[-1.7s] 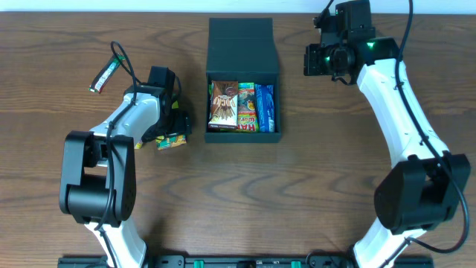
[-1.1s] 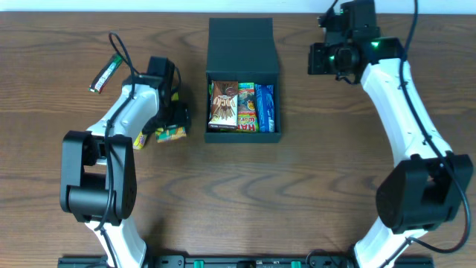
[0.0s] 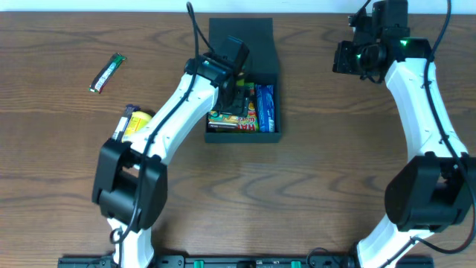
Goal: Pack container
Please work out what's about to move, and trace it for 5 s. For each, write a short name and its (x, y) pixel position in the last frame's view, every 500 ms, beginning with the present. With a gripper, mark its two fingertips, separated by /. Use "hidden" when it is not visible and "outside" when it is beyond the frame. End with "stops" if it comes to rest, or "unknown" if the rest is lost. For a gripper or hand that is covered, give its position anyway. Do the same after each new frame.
green and yellow Pretz box: (227, 98) (226, 106) (225, 107) (225, 107) (225, 107) (224, 106) stops
robot's left gripper: (217, 105)/(246, 108) (215, 116)/(245, 116) (214, 101)/(249, 102) (242, 85)/(242, 85) (253, 99)/(254, 99) (249, 101)/(249, 101) (244, 99)/(245, 99) (224, 94)/(225, 94) (214, 110)/(215, 110) (214, 113)/(214, 113) (179, 68)/(180, 68)

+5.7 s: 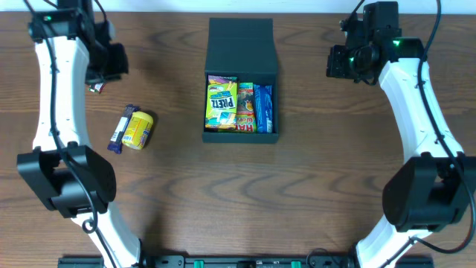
yellow Mentos bottle: (138, 130) (138, 130) (138, 130) (138, 130) (138, 130) (151, 104) (216, 63) (251, 91) (255, 106) (248, 108) (248, 108)
robot's left gripper: (117, 74)/(118, 73) (137, 123)/(141, 122) (121, 123)/(154, 124) (126, 126)/(151, 128) (131, 126)/(148, 127) (145, 96)/(162, 98) (214, 58)/(233, 61) (263, 96)/(281, 96) (262, 95)/(290, 93) (243, 72)/(274, 71) (80, 33)/(120, 37)
robot's right gripper: (330, 66)/(330, 66) (330, 60)/(330, 60) (330, 59)/(330, 59) (330, 59)/(330, 59) (330, 59)/(330, 59) (333, 60)/(333, 60) (350, 64)/(350, 64) (355, 64)/(355, 64) (355, 65)/(355, 65) stops

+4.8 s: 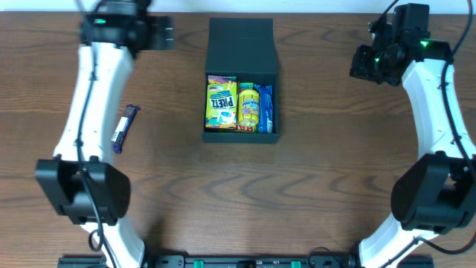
green and red candy bar: hidden (107, 73) (107, 73) (108, 73) (110, 74) (119, 68) (179, 64) (260, 88) (269, 109) stops
robot's left gripper: (124, 29)/(164, 31) (70, 44)/(106, 51) (91, 59)/(122, 67) (96, 65)/(126, 72) (106, 69)/(116, 71) (112, 72)/(119, 72) (187, 49)/(194, 50) (262, 84)/(269, 85) (268, 97)/(283, 96) (232, 85)/(253, 83) (104, 118)/(130, 114)
robot's right gripper: (354, 68)/(354, 68) (354, 69)/(354, 69) (345, 73)/(345, 73) (323, 86)/(323, 86) (323, 86)/(323, 86) (323, 82)/(323, 82) (345, 75)/(345, 75) (345, 80)/(345, 80) stops

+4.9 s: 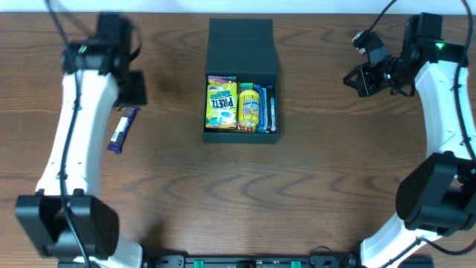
dark blue candy bar: (123, 129) (123, 129) (123, 129) (123, 128) (141, 101) (186, 86) (263, 97) (263, 106) stops
robot's left gripper: (110, 100)/(137, 98) (102, 127)/(135, 123) (100, 130)/(133, 127) (114, 129)/(125, 128) (118, 126)/(124, 125) (208, 71)/(214, 72) (265, 82)/(269, 81) (262, 86)/(279, 82) (191, 50)/(192, 50) (191, 44)/(191, 44) (202, 55)/(202, 54)
robot's right gripper: (345, 80)/(345, 80) (345, 83)/(345, 83) (340, 89)/(340, 89) (338, 90)/(338, 90) (341, 86)/(341, 86) (343, 82)/(343, 82) (343, 81)/(343, 81) (343, 80)/(343, 80) (336, 60)/(336, 60) (284, 73)/(284, 73) (270, 69)/(270, 69)

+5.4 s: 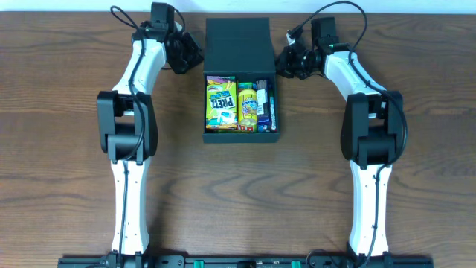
dark green box with hinged lid: (240, 80) (240, 72) (240, 69) (239, 83) (238, 106) stops
robot's left gripper: (204, 58)/(204, 58) (210, 43)/(210, 43) (215, 27)/(216, 27) (216, 5)/(216, 5) (213, 29)/(213, 29) (190, 60)/(191, 60) (189, 110)/(190, 110) (166, 165)/(197, 186) (157, 163)/(192, 183) (130, 160)/(172, 181) (114, 178)/(156, 185)
robot's right gripper: (268, 68)/(268, 68) (264, 59)/(264, 59) (271, 45)/(271, 45) (274, 41)/(274, 41) (279, 60)/(279, 60) (300, 74)/(300, 74) (311, 119)/(311, 119) (302, 186)/(329, 164) stops

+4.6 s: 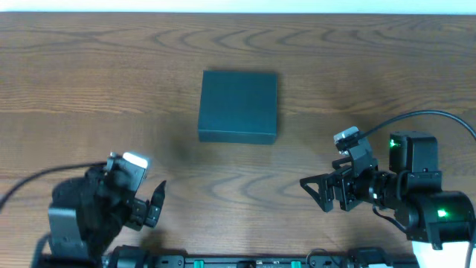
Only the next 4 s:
robot's left gripper: (123, 164)/(165, 183) (114, 177)/(155, 183) (117, 167)/(156, 170) stops
robot's right gripper: (302, 183)/(332, 166) (302, 183)/(332, 166) (302, 183)/(332, 166) (302, 183)/(332, 166) (302, 183)/(332, 166) (306, 183)/(341, 160) (304, 187)/(338, 173) stops

